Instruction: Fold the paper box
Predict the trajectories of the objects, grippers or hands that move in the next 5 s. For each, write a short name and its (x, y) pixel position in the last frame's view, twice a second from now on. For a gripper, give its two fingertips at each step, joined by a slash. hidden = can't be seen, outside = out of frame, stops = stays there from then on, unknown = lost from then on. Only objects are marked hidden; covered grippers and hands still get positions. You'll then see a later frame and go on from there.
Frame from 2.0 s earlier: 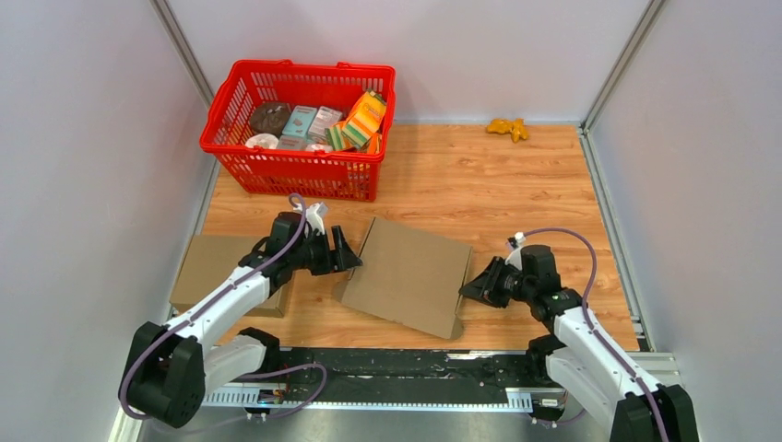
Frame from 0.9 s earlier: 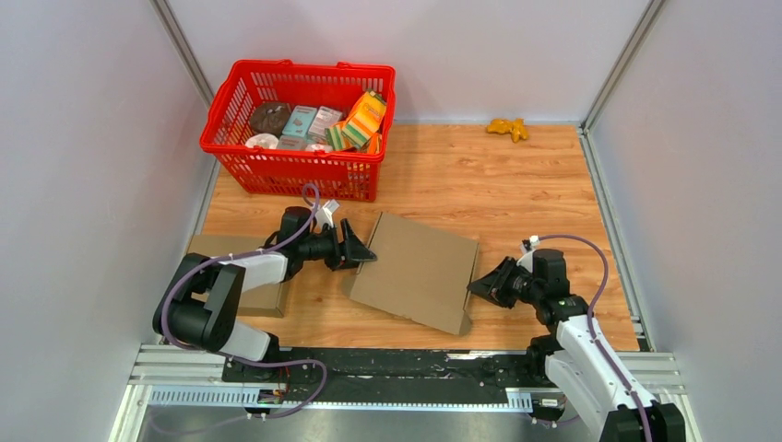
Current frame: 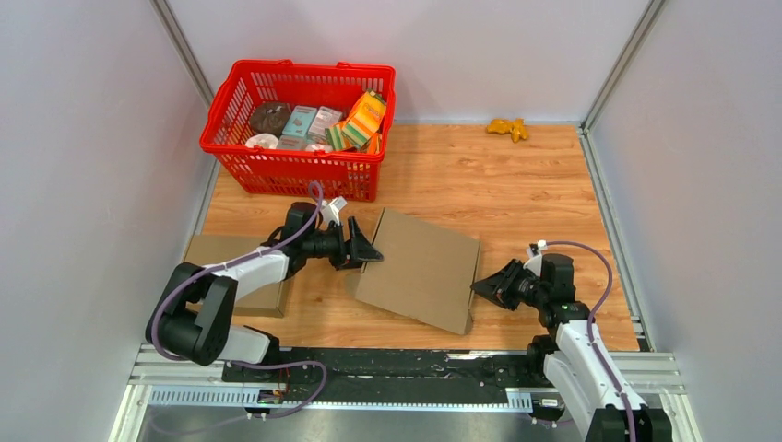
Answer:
brown cardboard box: (418, 270) (419, 269) (406, 276) (403, 277) (400, 278) (396, 272) (399, 258) (409, 260) (417, 270) (423, 276) (424, 274)
robot's left gripper: (369, 263)/(382, 257) (378, 264)/(388, 258) (365, 275)/(374, 267) (354, 287)/(360, 273) (355, 292)/(359, 275) (353, 287)/(356, 271) (342, 285)/(350, 270) (292, 271)/(306, 266) (316, 267)/(326, 270) (335, 251)/(350, 260) (343, 229)/(359, 240)
robot's right gripper: (472, 286)/(474, 288) (472, 284)/(479, 292) (426, 277)/(454, 264) (383, 319)/(399, 282) (379, 318)/(390, 283) (379, 300)/(390, 272) (387, 288)/(396, 269) (396, 286)/(408, 264) (405, 284)/(418, 260) (401, 276)/(413, 256) (402, 273)/(413, 254)

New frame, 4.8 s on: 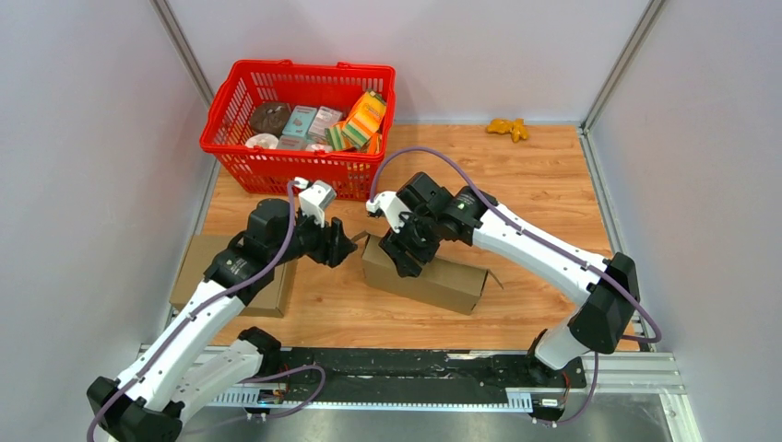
robot's left gripper: (339, 234)/(356, 245) (358, 231)/(365, 236) (367, 238)/(367, 238) (372, 237)/(372, 237) (369, 238)/(369, 238) (370, 239)/(370, 239) (371, 239)/(371, 239) (371, 239)/(371, 239) (372, 238)/(372, 238) (371, 238)/(371, 238) (363, 242)/(363, 242)
robot's right gripper: (402, 273)/(413, 254) (402, 273)/(413, 254) (401, 273)/(412, 254) (402, 274)/(413, 255) (402, 274)/(414, 256) (397, 272)/(419, 248) (458, 263)/(494, 253) (487, 294)/(498, 291) (483, 293)/(483, 292) (480, 289)/(481, 289) (477, 282)/(477, 282)

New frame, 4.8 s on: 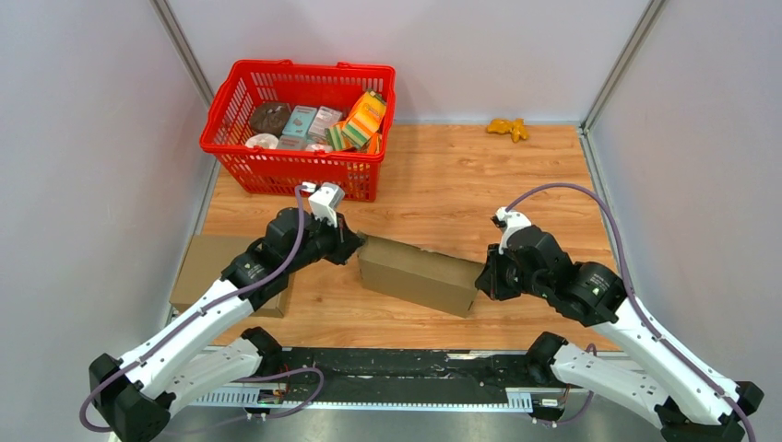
brown cardboard box: (419, 275) (419, 275) (419, 275) (415, 277) (408, 282) (405, 289) (401, 292) (394, 293) (388, 302) stops
robot's left gripper: (365, 241)/(365, 241) (363, 245)/(363, 245) (362, 246)/(362, 246) (355, 252)/(358, 253) (342, 250)/(353, 255) (355, 223)/(362, 226) (384, 250)/(387, 252) (380, 264)/(383, 265) (373, 272)/(377, 274) (387, 242)/(390, 244) (417, 257)/(417, 257)
robot's right gripper: (477, 284)/(477, 283) (475, 283)/(489, 281) (482, 272)/(482, 272) (472, 270)/(474, 270) (469, 273)/(471, 273) (468, 272)/(468, 272) (463, 269)/(465, 268) (455, 268)/(463, 266) (453, 281)/(484, 271) (436, 279)/(438, 278) (428, 311)/(428, 311)

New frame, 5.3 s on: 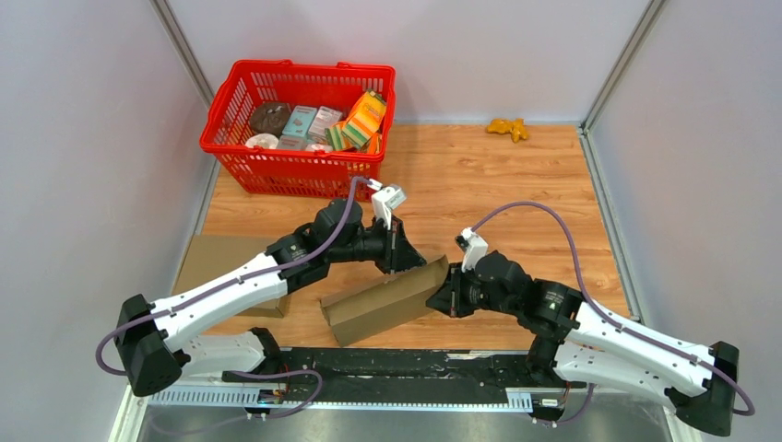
brown cardboard box: (384, 302) (383, 300) (384, 300) (386, 300) (386, 301) (385, 301) (387, 301) (392, 298) (378, 283) (364, 268) (352, 255)
robot's left gripper: (426, 261)/(426, 261) (425, 273)/(425, 273) (400, 263)/(400, 264) (363, 298)/(363, 298) (344, 305)/(344, 305) (314, 296)/(328, 298) (304, 316)/(327, 313) (333, 308)/(349, 303) (330, 252)/(345, 249) (308, 286)/(326, 284) (295, 277)/(317, 271)
robot's right gripper: (427, 303)/(427, 303) (434, 291)/(434, 291) (439, 263)/(439, 263) (434, 271)/(434, 271) (434, 272)/(434, 272) (439, 264)/(448, 262) (438, 270)/(458, 266) (436, 268)/(446, 267) (424, 204)/(432, 203) (404, 287)/(414, 284) (405, 269)/(433, 260)

